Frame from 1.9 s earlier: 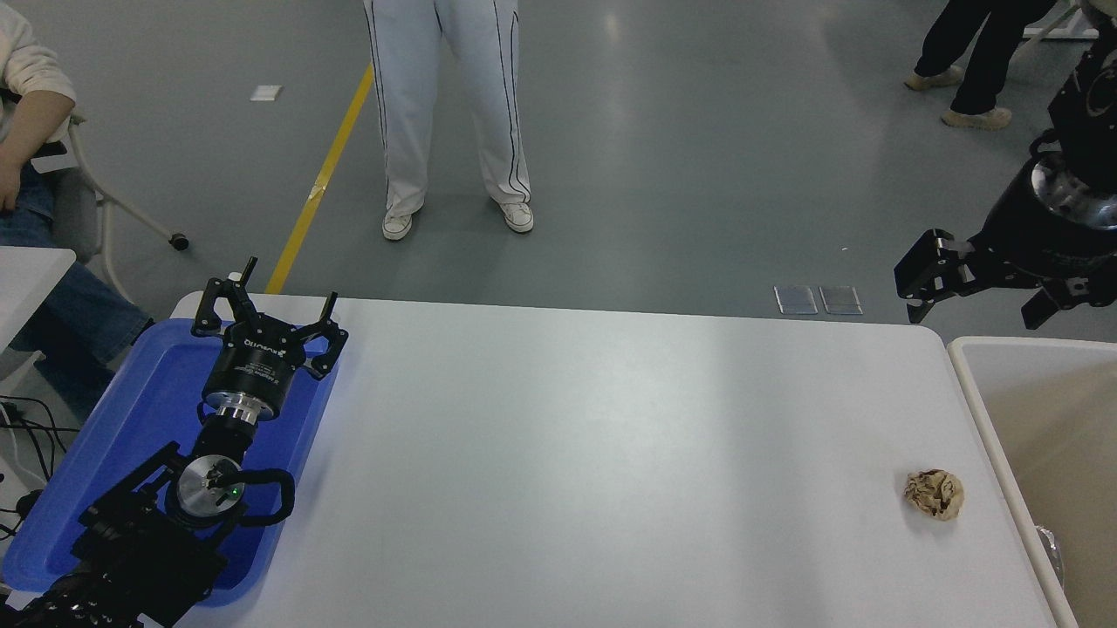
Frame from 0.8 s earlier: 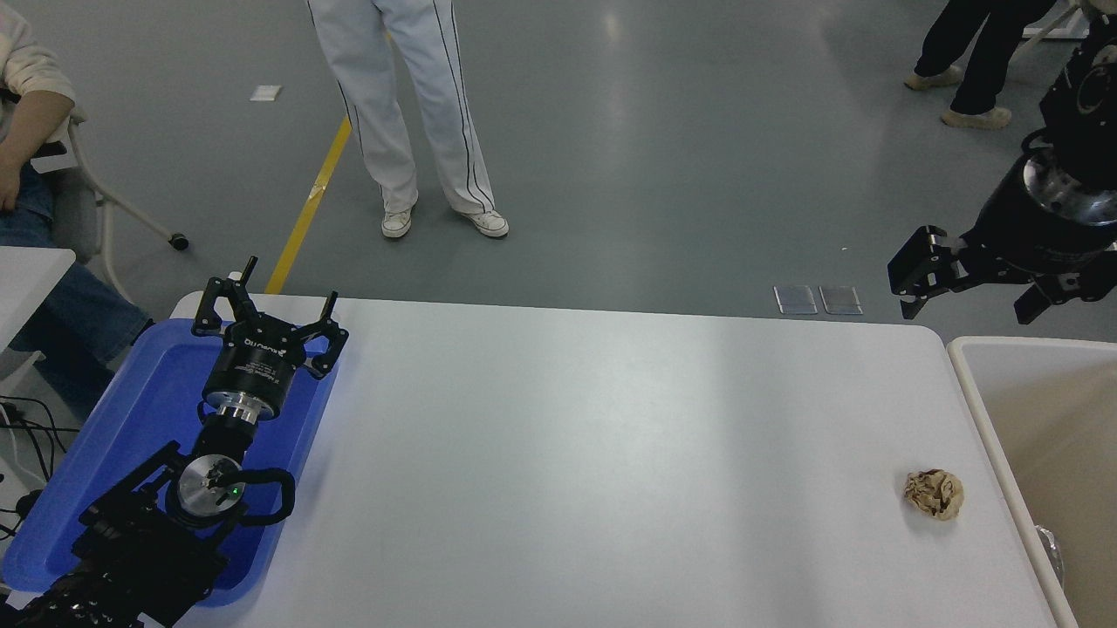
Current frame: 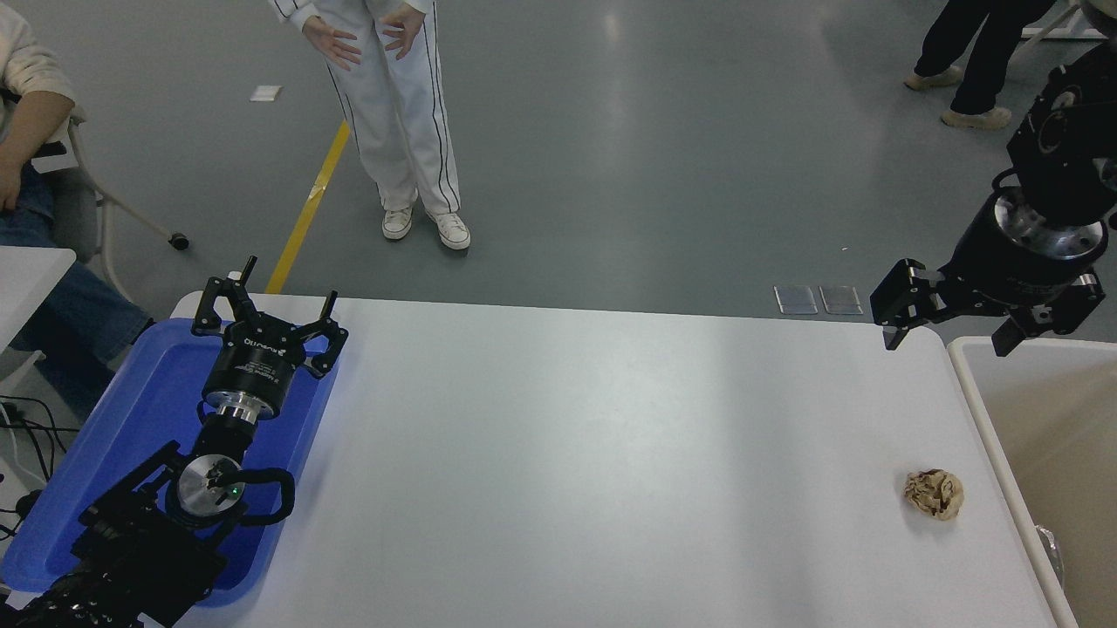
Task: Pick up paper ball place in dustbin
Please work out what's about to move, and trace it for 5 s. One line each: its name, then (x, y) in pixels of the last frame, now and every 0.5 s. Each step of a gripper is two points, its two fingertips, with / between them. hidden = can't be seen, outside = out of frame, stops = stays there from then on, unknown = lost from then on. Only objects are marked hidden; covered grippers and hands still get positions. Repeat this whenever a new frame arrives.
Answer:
robot's right gripper: (895, 339)/(997, 345) (911, 376)/(1012, 387) (941, 399)/(1041, 409) (950, 476)/(1046, 496) (969, 488)/(1058, 522) (953, 458)/(1033, 494) (919, 456)/(993, 490) (904, 466)/(976, 499) (902, 469)/(975, 500) (899, 477)/(955, 502) (924, 499)/(924, 499)

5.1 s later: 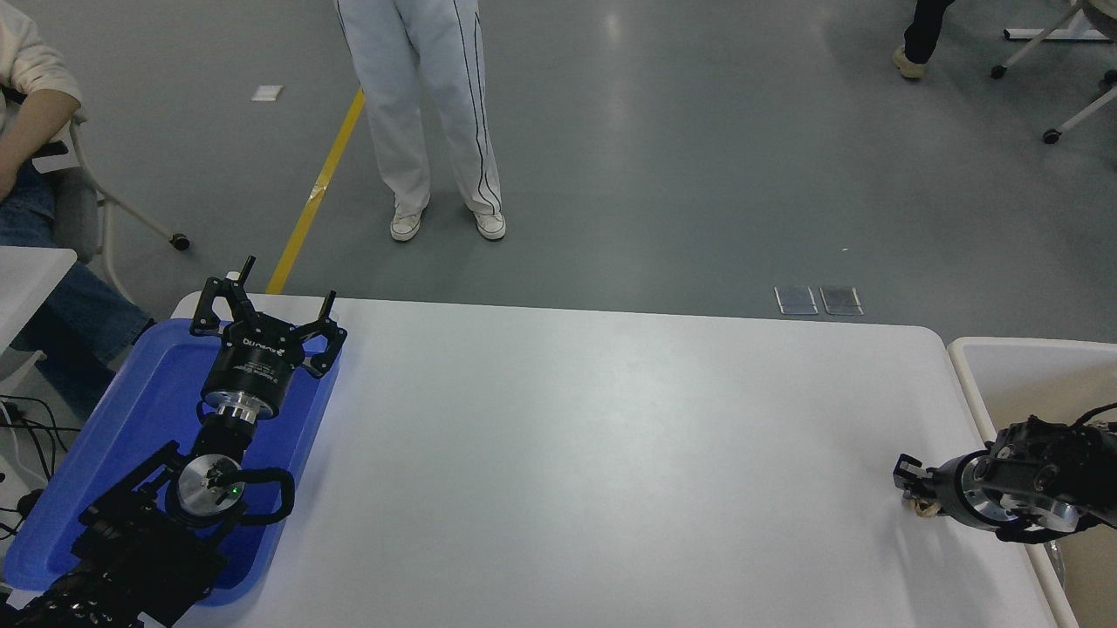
crumpled brown paper ball: (929, 494) (974, 485) (1029, 437) (1074, 328) (1110, 253) hidden hidden hidden hidden hidden hidden
robot's right gripper: (926, 502)/(926, 502) (966, 495)/(966, 495) (1021, 457)/(1021, 457) (1074, 330)/(1074, 330) outside outside outside outside outside outside outside

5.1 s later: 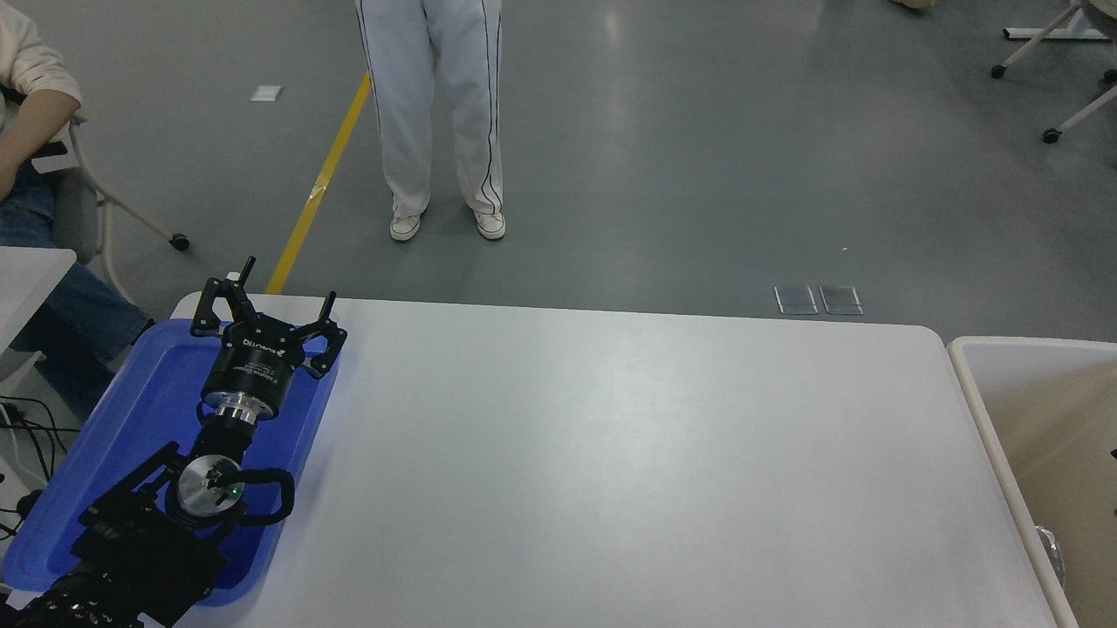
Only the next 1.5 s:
robot's right gripper: outside outside outside (1084, 319)/(1037, 378)

